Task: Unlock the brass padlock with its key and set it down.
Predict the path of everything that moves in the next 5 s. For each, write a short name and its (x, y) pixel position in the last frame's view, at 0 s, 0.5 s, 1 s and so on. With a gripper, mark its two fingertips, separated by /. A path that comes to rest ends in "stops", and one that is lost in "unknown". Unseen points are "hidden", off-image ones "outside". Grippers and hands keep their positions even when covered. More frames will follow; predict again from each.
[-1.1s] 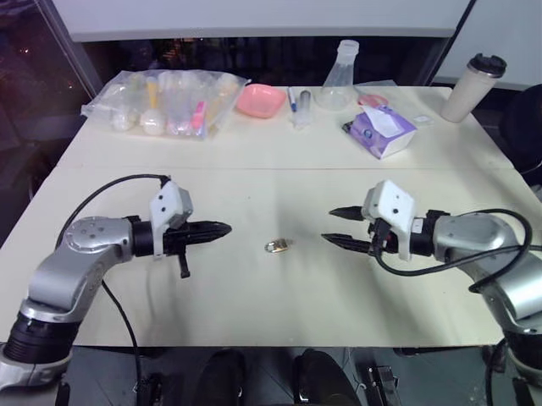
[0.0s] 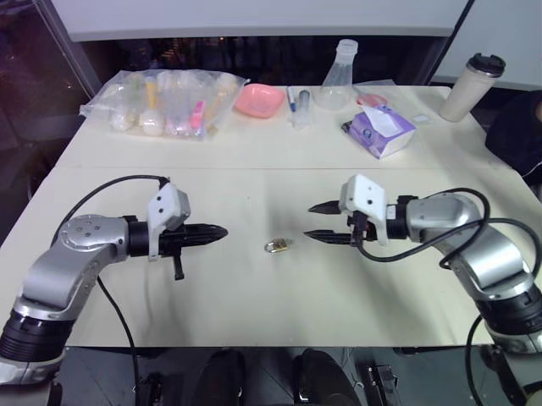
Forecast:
brass padlock: (276, 246) (276, 246) (276, 246) (271, 235) (255, 202) (272, 191) (275, 195) (278, 198) (276, 193) (272, 191) (271, 189)
small silver key: (290, 243) (290, 243) (290, 243) (285, 234) (270, 203) (287, 193) (290, 197) (292, 201) (291, 195) (288, 192) (287, 191)
left gripper: (228, 231)/(228, 233) (252, 228)/(258, 249) (279, 223)/(288, 256) (283, 229)/(285, 242) (266, 198)/(269, 210) (285, 186)/(286, 200) (287, 190)/(288, 203) (289, 193)/(290, 207) (288, 188)/(289, 201) (285, 186)/(287, 198) (284, 183)/(284, 197)
right gripper: (307, 210)/(303, 233) (303, 214)/(300, 237) (320, 216)/(313, 239) (322, 205)/(315, 228) (309, 182)/(304, 205) (289, 176)/(287, 199) (289, 186)/(288, 201) (289, 196)/(289, 202) (288, 184)/(289, 198) (287, 166)/(288, 198) (281, 177)/(282, 194)

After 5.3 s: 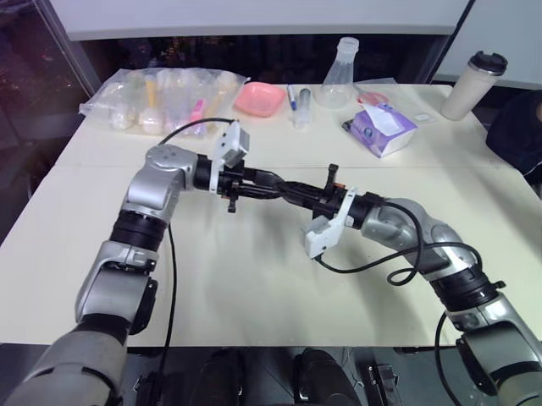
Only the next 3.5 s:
brass padlock: (270, 188) (270, 190) (270, 192) (273, 193) (270, 195) (277, 197) (280, 203) (280, 206)
small silver key: (286, 190) (286, 191) (286, 191) (288, 192) (286, 194) (289, 197) (293, 203) (294, 206)
left gripper: (284, 181)/(283, 195) (267, 165)/(271, 185) (252, 157)/(258, 176) (266, 187)/(266, 189) (263, 194)/(264, 198) (234, 202)/(234, 204) (223, 204)/(223, 205) (224, 205)/(224, 206)
right gripper: (277, 184)/(279, 191) (277, 185)/(279, 192) (278, 186)/(280, 194) (280, 187)/(283, 195) (277, 189)/(280, 197) (283, 193)/(286, 201) (286, 195)/(289, 215) (296, 200)/(298, 233)

